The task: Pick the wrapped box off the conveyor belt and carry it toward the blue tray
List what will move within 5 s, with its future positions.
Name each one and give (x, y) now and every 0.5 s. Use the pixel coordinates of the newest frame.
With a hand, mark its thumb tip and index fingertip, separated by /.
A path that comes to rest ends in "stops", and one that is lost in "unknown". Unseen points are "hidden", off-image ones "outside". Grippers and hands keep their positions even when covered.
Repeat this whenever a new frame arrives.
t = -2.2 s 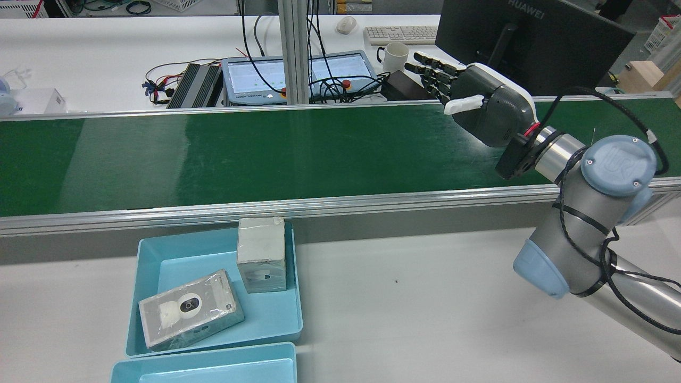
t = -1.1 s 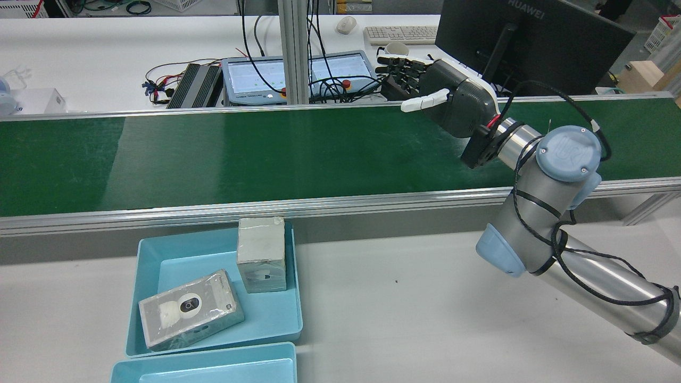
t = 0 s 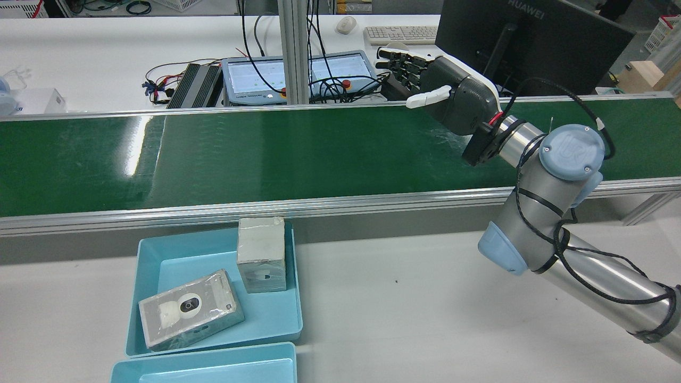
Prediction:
plastic-wrapped white box: hidden hidden hidden (1, 149) (4, 142) (15, 135) (28, 132) (45, 131) (62, 130) (83, 129) (104, 128)
five-fingered robot hand: (408, 103)/(379, 51) (408, 100)/(379, 49) (408, 97)/(379, 47) (407, 98)/(378, 47) (400, 104)/(370, 51) (396, 112)/(374, 51) (392, 111)/(371, 55) (387, 118)/(361, 63) stops

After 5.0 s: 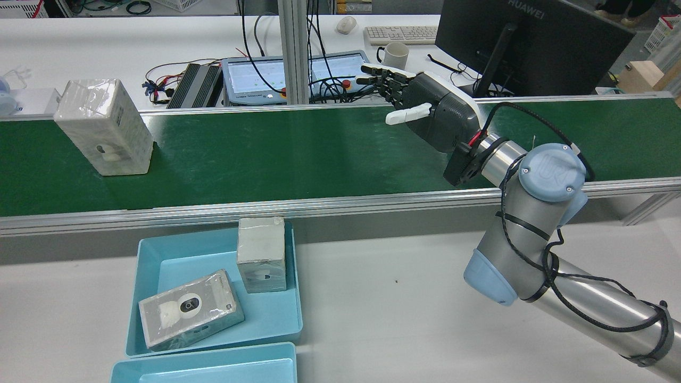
plastic-wrapped white box: (105, 128) (127, 127) (149, 125) (171, 124) (190, 124) (211, 123) (233, 121) (252, 121) (274, 121) (293, 120) (313, 119)
five-fingered robot hand: (386, 119)/(361, 67) (382, 120)/(358, 69) (378, 120)/(356, 70) (374, 121)/(354, 71) (369, 123)/(355, 71) (364, 125)/(353, 71) (359, 126)/(348, 73) (352, 134)/(343, 80) (357, 134)/(348, 79) (357, 132)/(347, 78) (351, 135)/(344, 80)

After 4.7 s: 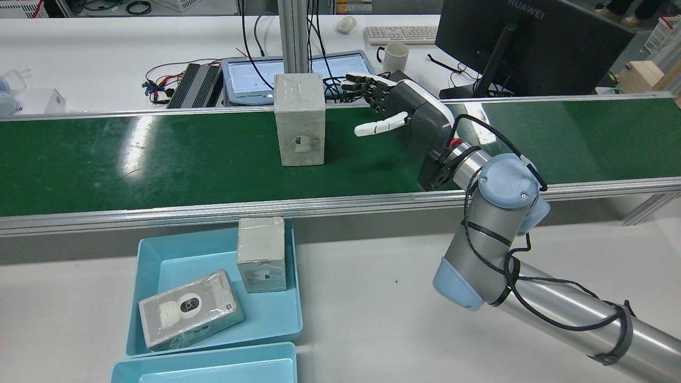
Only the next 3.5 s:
plastic-wrapped white box: (300, 119) (323, 118) (334, 118) (331, 126) (306, 152) (276, 209) (257, 270) (255, 284)
five-fingered robot hand: (355, 131)/(346, 77) (347, 139)/(343, 84) (338, 136)/(341, 88) (324, 136)/(333, 94) (298, 144)/(309, 105) (267, 196)/(276, 153) (245, 269)/(250, 209) (243, 295)/(245, 217)

